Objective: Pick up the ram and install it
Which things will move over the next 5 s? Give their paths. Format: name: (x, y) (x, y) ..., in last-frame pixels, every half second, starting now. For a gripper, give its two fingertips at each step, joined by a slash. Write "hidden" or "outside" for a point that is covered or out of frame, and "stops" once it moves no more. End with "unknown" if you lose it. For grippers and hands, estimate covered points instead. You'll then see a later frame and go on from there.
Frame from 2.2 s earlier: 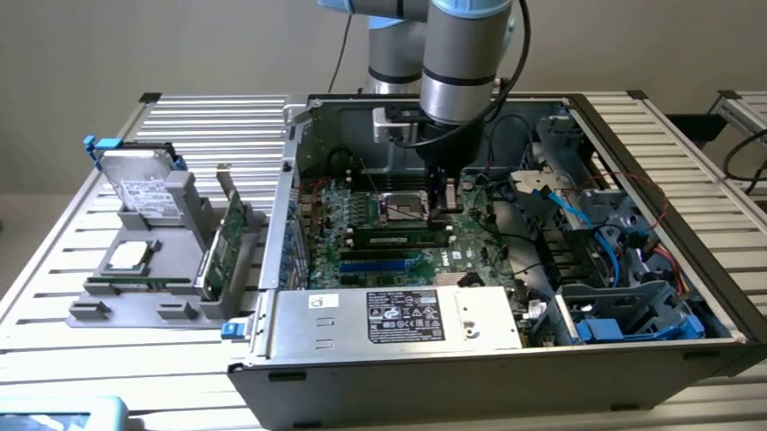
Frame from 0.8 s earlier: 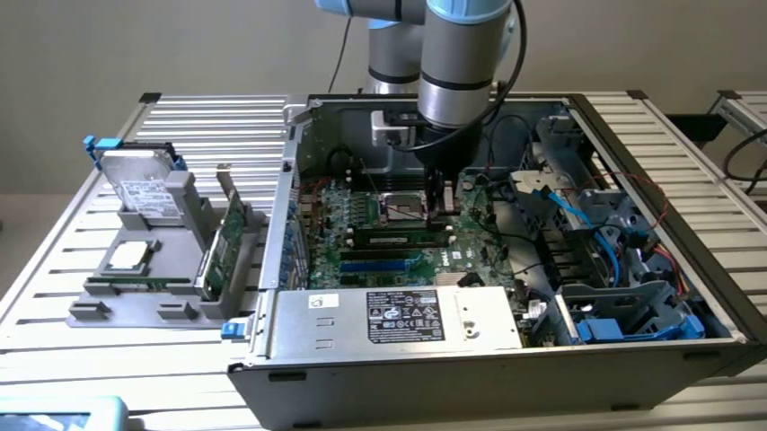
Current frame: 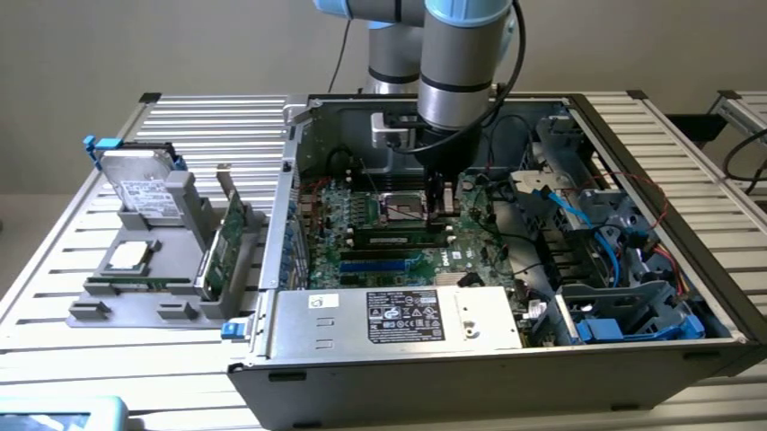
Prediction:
gripper: (433, 231)/(433, 231) (433, 228)/(433, 229) (428, 227)/(428, 227) (419, 227)/(419, 227) (409, 227)/(409, 227) (398, 227)/(398, 228) (385, 228)/(385, 228) (379, 228)/(379, 229) (377, 229)/(377, 229) stops

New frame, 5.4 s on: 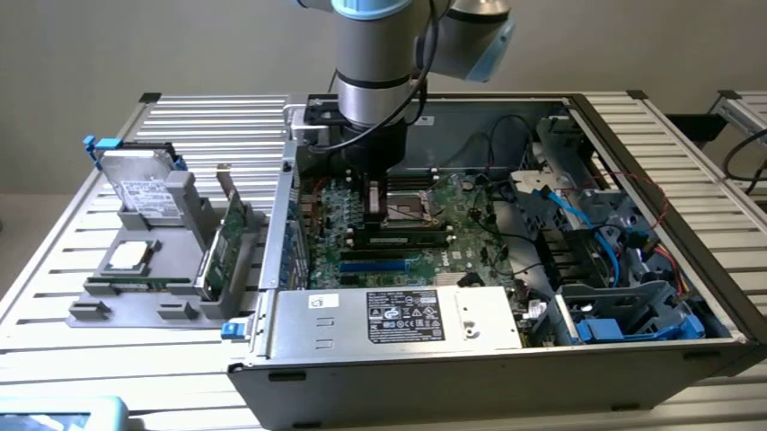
gripper: (372, 230)/(372, 230) (371, 230)/(371, 230) (370, 231)/(370, 232) (370, 232)/(370, 233) (371, 230)/(371, 231) (383, 223)/(383, 223) (396, 221)/(396, 221) (406, 221)/(406, 221) stops

